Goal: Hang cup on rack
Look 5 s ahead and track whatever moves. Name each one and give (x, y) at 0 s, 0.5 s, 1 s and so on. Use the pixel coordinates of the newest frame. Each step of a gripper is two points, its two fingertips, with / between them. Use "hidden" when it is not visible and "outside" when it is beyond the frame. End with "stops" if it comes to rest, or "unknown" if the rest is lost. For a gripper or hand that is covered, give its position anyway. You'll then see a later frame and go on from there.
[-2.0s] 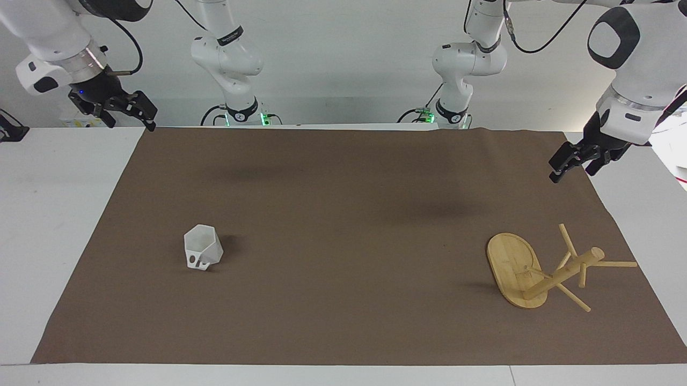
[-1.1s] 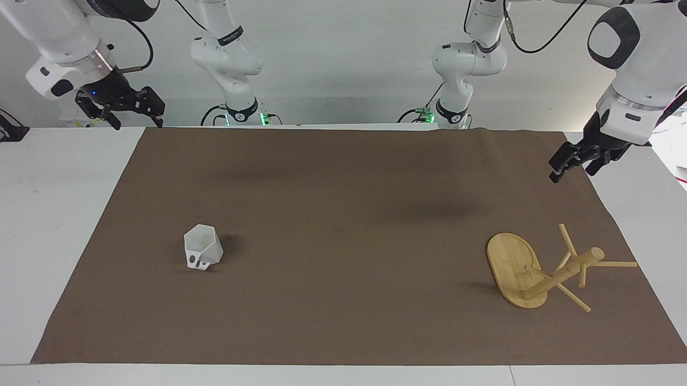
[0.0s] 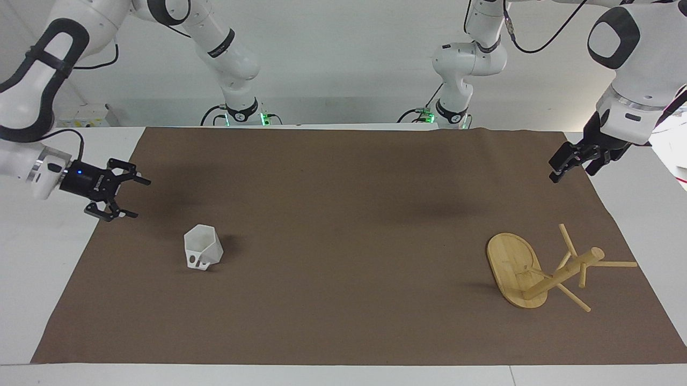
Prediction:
white hexagonal cup: (203, 247) (203, 247) (203, 247) (203, 247) (203, 247) (204, 247) (204, 246) (212, 243) (229, 238) (289, 226) (341, 220)
robot's left gripper: (556, 179)/(590, 172) (556, 179)/(590, 172) (553, 179)/(587, 173) (552, 179)/(586, 173) (554, 180)/(588, 174) (562, 186)/(597, 180) (545, 174)/(579, 168) (540, 163)/(573, 157) (540, 163)/(573, 157) (498, 169)/(528, 161) (394, 184)/(424, 174)
robot's right gripper: (139, 217)/(151, 187) (168, 236)/(176, 208) (176, 245)/(185, 217) (186, 254)/(196, 227) (197, 259)/(207, 231) (202, 261)/(212, 233) (206, 260)/(216, 232) (219, 259)/(226, 231) (234, 253)/(239, 230) (311, 242)/(311, 217) (359, 236)/(359, 211)

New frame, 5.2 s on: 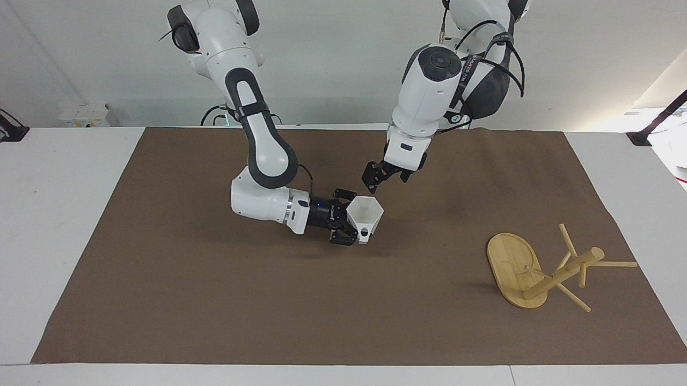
white hexagonal cup: (365, 218) (366, 219) (366, 219) (369, 218) (378, 221) (403, 231) (445, 244) (479, 251) (495, 256) (507, 260) (521, 267)
robot's left gripper: (374, 192)/(403, 181) (370, 196)/(395, 188) (371, 211)/(393, 202) (381, 212)/(382, 211) (386, 214)/(387, 213) (414, 221)/(415, 221) (455, 232)/(456, 231) (486, 238)/(486, 237) (507, 243)/(508, 242) (515, 247)/(515, 247) (525, 251)/(526, 250)
robot's right gripper: (371, 234)/(371, 210) (372, 236)/(373, 211) (372, 236)/(373, 211) (374, 234)/(375, 210) (369, 239)/(370, 208) (324, 236)/(326, 207) (238, 220)/(250, 188) (169, 218)/(195, 190) (143, 166)/(181, 149) (131, 121)/(172, 119) (135, 126)/(174, 126)

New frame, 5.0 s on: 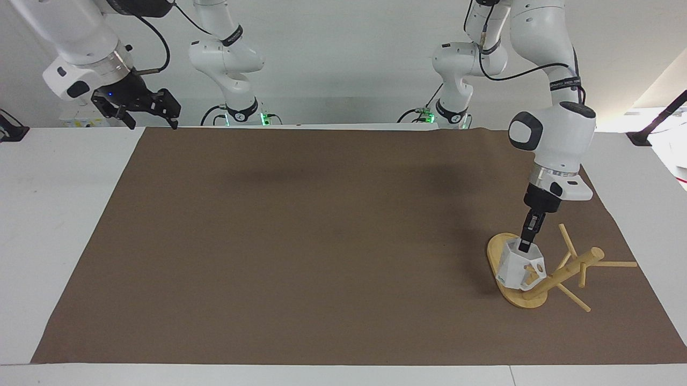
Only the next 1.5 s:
white hexagonal cup: (521, 265) (528, 282) stops
robot's left gripper: (525, 251)/(525, 250) (519, 248)/(523, 239) (527, 197)/(545, 183) (534, 156)/(569, 153)

